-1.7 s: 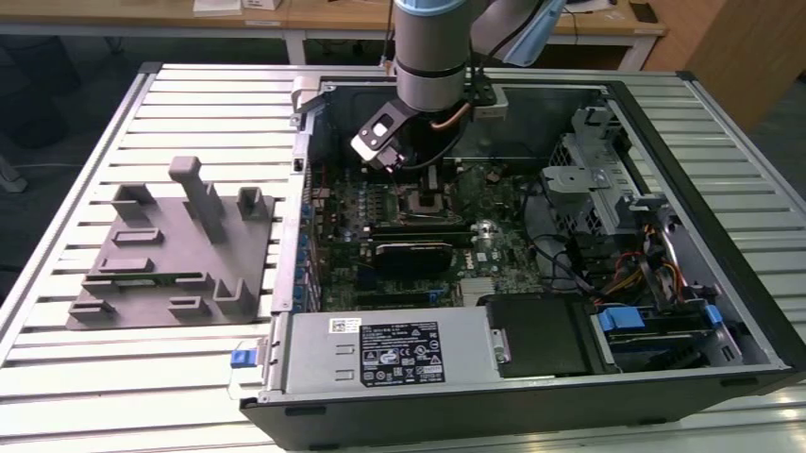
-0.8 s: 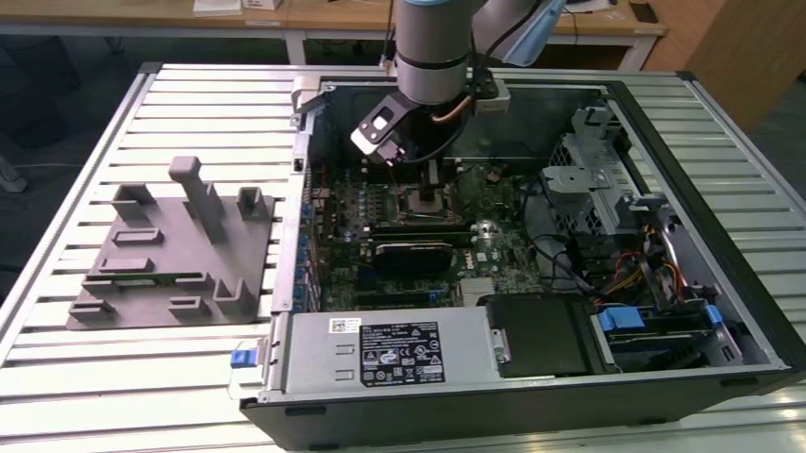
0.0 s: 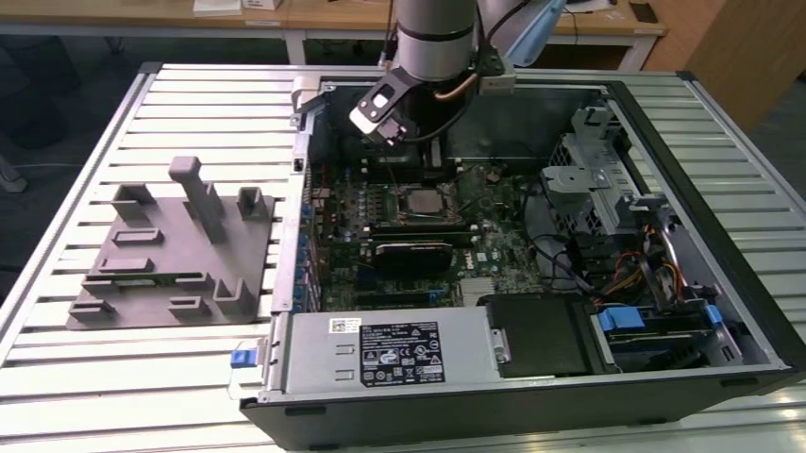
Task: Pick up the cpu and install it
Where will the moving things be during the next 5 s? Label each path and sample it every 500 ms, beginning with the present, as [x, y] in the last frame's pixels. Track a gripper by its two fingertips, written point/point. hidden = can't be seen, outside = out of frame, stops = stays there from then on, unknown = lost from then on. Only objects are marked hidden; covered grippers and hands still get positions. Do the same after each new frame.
gripper: [429, 184]/[429, 183] [431, 173]/[431, 173] [431, 169]/[431, 169] [431, 168]/[431, 168] [431, 168]/[431, 168] [433, 168]/[433, 168] [438, 168]/[438, 168] [443, 168]/[443, 168] [451, 168]/[451, 168] [461, 168]/[461, 168] [474, 168]/[474, 168]

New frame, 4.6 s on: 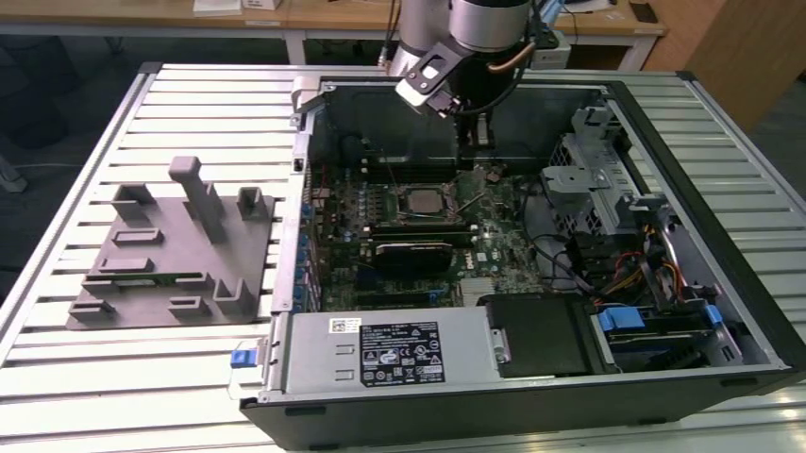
gripper: [464, 168]/[464, 168] [476, 168]/[476, 168] [487, 168]/[487, 167] [495, 168]/[495, 167] [498, 169]/[498, 169] [497, 174]/[497, 174] [496, 179]/[496, 178] [495, 181]/[495, 180] [494, 178]/[494, 178] [492, 178]/[492, 178] [485, 178]/[485, 178]

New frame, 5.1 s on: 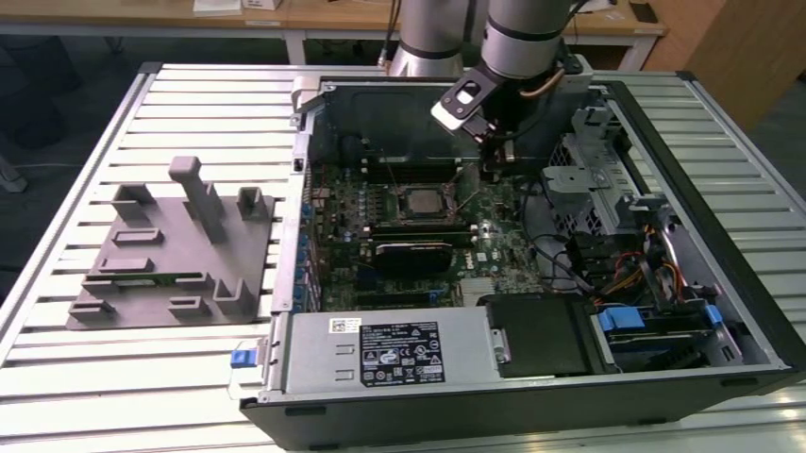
metal CPU socket lever: [466, 201] [460, 198] [453, 196] [447, 197] stops
gripper: [483, 178]/[483, 178] [474, 178]/[474, 178] [464, 178]/[464, 178] [454, 178]/[454, 178] [447, 178]/[446, 178] [446, 178]/[446, 178] [445, 180]/[445, 180] [442, 183]/[441, 183] [439, 186]/[439, 186] [436, 188]/[435, 187] [431, 189]/[431, 189]

